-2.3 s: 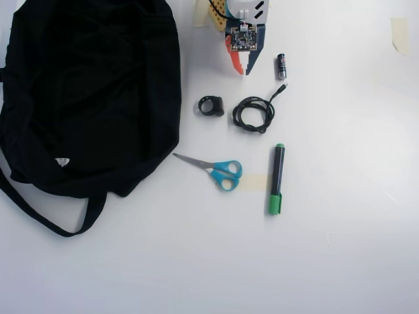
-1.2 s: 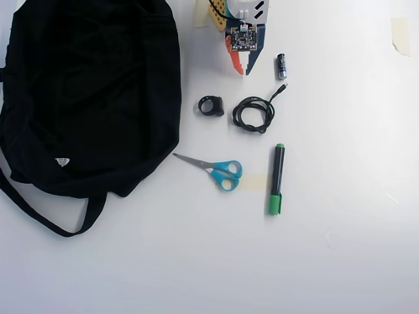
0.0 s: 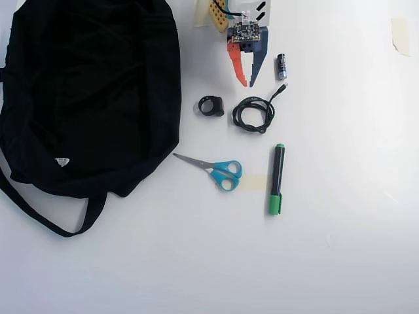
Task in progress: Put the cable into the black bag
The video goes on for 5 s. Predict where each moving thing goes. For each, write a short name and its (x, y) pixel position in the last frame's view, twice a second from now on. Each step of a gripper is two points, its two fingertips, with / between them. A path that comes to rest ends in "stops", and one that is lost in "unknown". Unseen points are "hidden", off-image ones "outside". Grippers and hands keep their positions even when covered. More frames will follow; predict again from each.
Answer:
orange and blue gripper: (246, 86)/(251, 86) (255, 103)/(261, 103) (263, 123)/(269, 123) (265, 151)/(272, 151) (265, 178)/(273, 179) (256, 194)/(265, 196) (244, 199)/(253, 201) (245, 181)/(253, 182) (256, 139)/(263, 139) (267, 108)/(273, 107) (263, 94)/(269, 93)

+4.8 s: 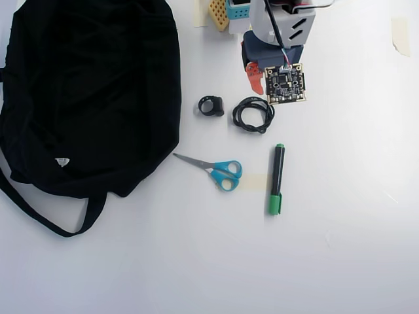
orange and blue gripper: (263, 94)/(269, 94) (263, 94)/(269, 93) (257, 92)/(270, 90) (246, 103)/(275, 97) (234, 116)/(278, 105) (227, 115)/(274, 106) (226, 119)/(272, 108) (227, 122)/(272, 110) stops

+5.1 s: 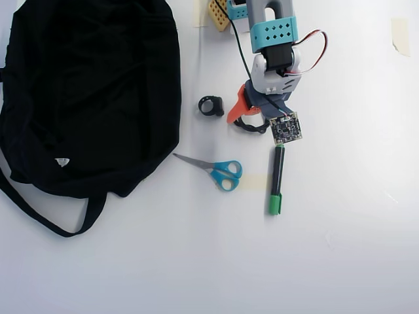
coiled black cable: (256, 113) (256, 113) (256, 113) (256, 113) (257, 113) (259, 113) (266, 115) (275, 116) (280, 108) (271, 106) (249, 116)
orange and blue gripper: (228, 122)/(274, 110) (225, 122)/(272, 110) (221, 127)/(270, 111) (224, 133)/(268, 115) (236, 130)/(265, 116) (245, 127)/(263, 116) (251, 124)/(264, 116) (259, 116)/(267, 112) (266, 105)/(274, 101) (255, 104)/(263, 101) (231, 111)/(238, 110)

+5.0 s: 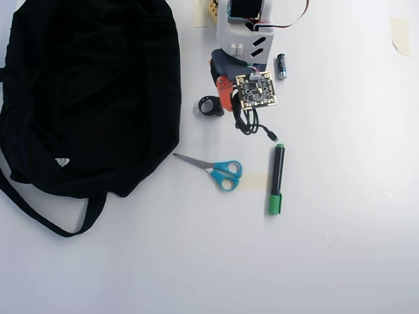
coiled black cable: (249, 116) (227, 120) (178, 108) (121, 75) (98, 59) stops
orange and blue gripper: (231, 111)/(238, 110) (209, 110)/(215, 111) (162, 89)/(169, 95) (107, 55)/(112, 62) (117, 46)/(120, 52) (169, 56)/(174, 60) (221, 65)/(227, 68) (242, 71)/(247, 72) (241, 73)/(246, 74) stops

